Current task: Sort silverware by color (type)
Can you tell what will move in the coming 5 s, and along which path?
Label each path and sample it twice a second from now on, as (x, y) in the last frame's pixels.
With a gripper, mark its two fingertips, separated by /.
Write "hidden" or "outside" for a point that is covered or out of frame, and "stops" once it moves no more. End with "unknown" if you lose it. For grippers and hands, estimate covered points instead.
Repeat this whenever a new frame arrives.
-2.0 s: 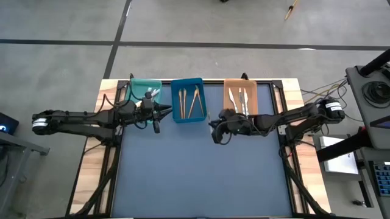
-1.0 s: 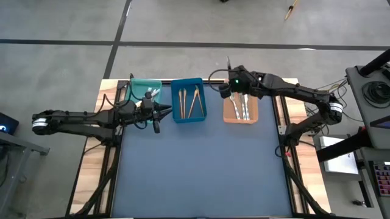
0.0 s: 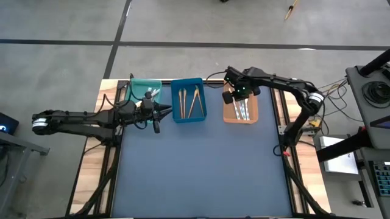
silver table knife: (240, 100) (240, 101) (240, 102) (239, 102) (239, 103) (237, 103) (236, 103) (236, 103) (233, 103) stops
robot's right gripper: (237, 100)/(238, 100) (237, 100)/(237, 100) (238, 101)/(238, 101) (238, 102)/(238, 102) (238, 103)/(238, 103) (237, 103)/(238, 103) (237, 103)/(237, 103) (236, 102)/(236, 102) (234, 102)/(237, 102) (231, 100)/(234, 99) (225, 97)/(227, 97)

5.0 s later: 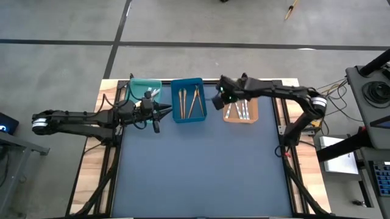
robot's left gripper: (172, 106)/(172, 109) (172, 106)/(172, 109) (172, 108)/(172, 110) (165, 89)/(166, 91) (161, 86)/(163, 88) (161, 86)/(163, 88) (161, 85)/(163, 87) (158, 112)/(159, 114) (155, 124)/(155, 126) (147, 120)/(147, 122) (153, 133)/(153, 134)
robot's right gripper: (225, 97)/(227, 97) (214, 113)/(215, 112) (224, 104)/(225, 103) (235, 89)/(235, 89) (237, 91)/(237, 91) (236, 93)/(236, 93) (231, 92)/(231, 92) (219, 100)/(219, 100) (229, 108)/(229, 108) (233, 111)/(233, 111) (235, 116)/(235, 115)

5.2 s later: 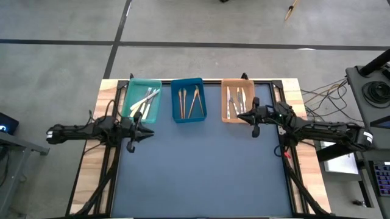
robot's right gripper: (236, 115)/(236, 115) (240, 117)/(240, 117) (241, 118)/(241, 118) (240, 120)/(240, 120) (245, 115)/(245, 115) (246, 117)/(246, 117) (246, 120)/(246, 120) stops

